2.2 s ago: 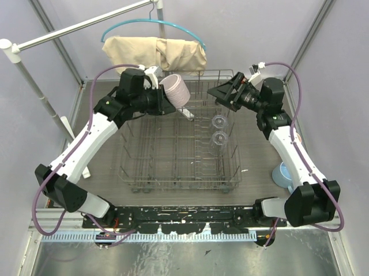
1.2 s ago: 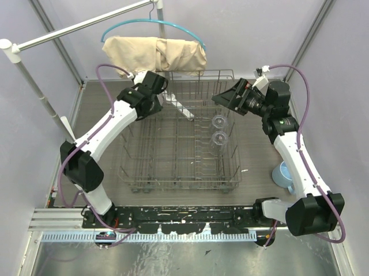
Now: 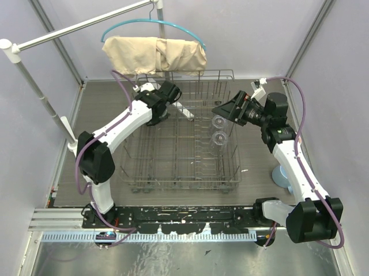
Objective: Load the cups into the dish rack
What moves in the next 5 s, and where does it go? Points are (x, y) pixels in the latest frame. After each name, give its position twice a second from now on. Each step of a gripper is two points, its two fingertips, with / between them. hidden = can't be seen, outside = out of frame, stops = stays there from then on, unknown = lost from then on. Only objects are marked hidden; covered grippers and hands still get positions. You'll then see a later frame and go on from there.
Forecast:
robot's left gripper: (156, 120)/(159, 119) (154, 120)/(157, 119) (155, 124)/(157, 123) (156, 127)/(159, 125) (157, 127)/(159, 126) (156, 129)/(159, 128) (156, 129)/(159, 127) (156, 133)/(166, 126) (154, 128)/(167, 120) (148, 117)/(164, 109) (155, 127)/(171, 123)
robot's right gripper: (214, 109)/(223, 115) (213, 109)/(223, 114) (213, 109)/(222, 114) (213, 109)/(222, 114) (212, 109)/(221, 114) (212, 111)/(220, 116) (212, 111)/(220, 116) (211, 111)/(220, 117) (211, 111)/(220, 117) (217, 112)/(230, 118) (242, 129)/(258, 138)

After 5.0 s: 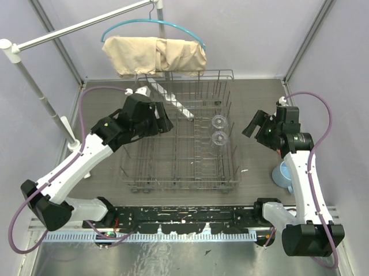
light blue mug: (284, 176) (284, 176) (284, 176) (284, 176) (280, 171) (277, 167) (277, 165) (278, 150) (275, 118) (240, 91) (203, 84)
robot's left gripper: (155, 128)/(172, 125) (155, 135)/(171, 133) (149, 133)/(164, 130) (146, 133)/(161, 129) (148, 134)/(162, 129) (149, 134)/(163, 128) (147, 134)/(161, 129) (148, 135)/(161, 129) (159, 135)/(170, 130) (178, 117)/(181, 114) (191, 103)/(192, 102)
robot's right gripper: (244, 132)/(260, 141) (263, 153)/(284, 163) (273, 160)/(291, 173) (265, 160)/(282, 171) (262, 153)/(275, 163) (264, 152)/(274, 159) (266, 159)/(269, 160) (264, 150)/(267, 152) (269, 104)/(271, 107) (235, 71)/(235, 74) (204, 68)/(203, 71)

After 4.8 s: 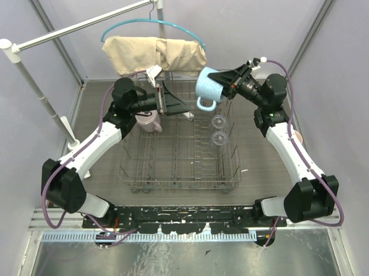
light blue mug: (210, 87) (196, 81) (190, 78) (189, 78) (189, 78) (190, 77) (191, 78) (190, 81) (189, 85) stops
robot's left gripper: (188, 110)/(190, 107) (194, 103)/(195, 102) (198, 100)/(199, 96) (196, 97)/(197, 92) (195, 97)/(196, 93) (196, 95)/(196, 93) (196, 95)/(196, 93) (195, 101)/(197, 99) (193, 105)/(196, 102) (194, 105)/(195, 104) (196, 101)/(197, 100)
robot's right gripper: (210, 74)/(209, 77) (196, 69)/(194, 72) (190, 68)/(188, 71) (189, 70)/(187, 72) (188, 70)/(187, 72) (189, 69)/(188, 72) (191, 69)/(189, 71) (190, 73)/(189, 75) (188, 76)/(186, 79) (189, 76)/(187, 78) (192, 73)/(190, 75)

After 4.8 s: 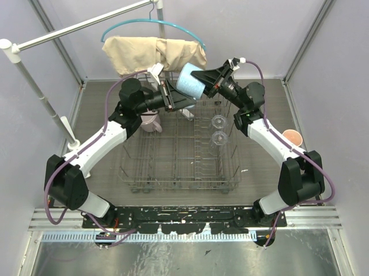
light blue mug: (191, 83) (187, 88) (170, 97) (148, 108) (142, 118) (144, 123) (145, 126) hidden hidden hidden hidden
robot's left gripper: (195, 102)/(196, 101) (193, 104)/(194, 103) (180, 112)/(181, 111) (152, 126)/(155, 125) (151, 134)/(155, 132) (148, 140)/(151, 137) (151, 141)/(154, 139) (148, 144)/(152, 142) (150, 143)/(154, 141) (149, 142)/(152, 140) (151, 146)/(153, 144)
robot's right gripper: (190, 74)/(189, 76) (189, 76)/(188, 79) (187, 82)/(184, 91) (194, 91)/(199, 98) (211, 103)/(220, 109) (214, 109)/(223, 114) (211, 117)/(220, 121) (211, 120)/(219, 124) stops

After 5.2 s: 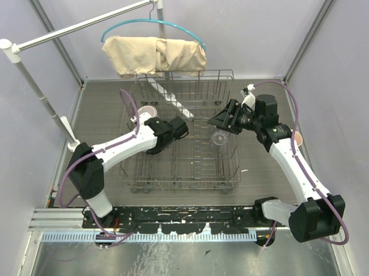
peach mug: (289, 143) (289, 143) (289, 143) (289, 143) (289, 143) (289, 143) (289, 143) (289, 143) (289, 143) (289, 143) (287, 134)
robot's left gripper: (152, 148)/(154, 146) (152, 150)/(155, 149) (151, 151)/(154, 149) (149, 153)/(160, 145) (146, 142)/(160, 134) (141, 129)/(158, 121) (154, 130)/(171, 128) (169, 129)/(183, 127) (175, 120)/(185, 116) (175, 116)/(183, 111) (175, 116)/(183, 110)
robot's right gripper: (209, 121)/(217, 126) (208, 123)/(216, 128) (208, 123)/(216, 128) (208, 123)/(217, 128) (211, 122)/(220, 127) (232, 114)/(242, 121) (252, 112)/(264, 119) (273, 121)/(283, 127) (278, 130)/(288, 134) (277, 137)/(285, 139) (278, 139)/(280, 139)

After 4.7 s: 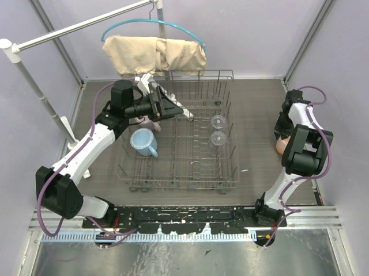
peach mug: (288, 143) (287, 125) (270, 98) (239, 72) (214, 74) (204, 76) (202, 77) (202, 76) (197, 78) (191, 83) (186, 92)
robot's left gripper: (174, 115)/(183, 110) (178, 118)/(185, 112) (186, 116)/(191, 111) (202, 109)/(210, 106) (207, 96)/(214, 93) (207, 95)/(215, 92) (208, 98)/(213, 96) (208, 96)/(210, 95) (204, 98)/(206, 97) (195, 100)/(197, 100) (189, 110)/(191, 109)
robot's right gripper: (279, 139)/(281, 140) (276, 127)/(278, 128) (279, 75)/(280, 77) (243, 63)/(242, 65) (218, 65)/(218, 66) (207, 69)/(206, 71) (206, 70)/(206, 71) (206, 70)/(206, 71) (205, 73)/(204, 75) (205, 78)/(204, 85) (224, 83)/(231, 91)

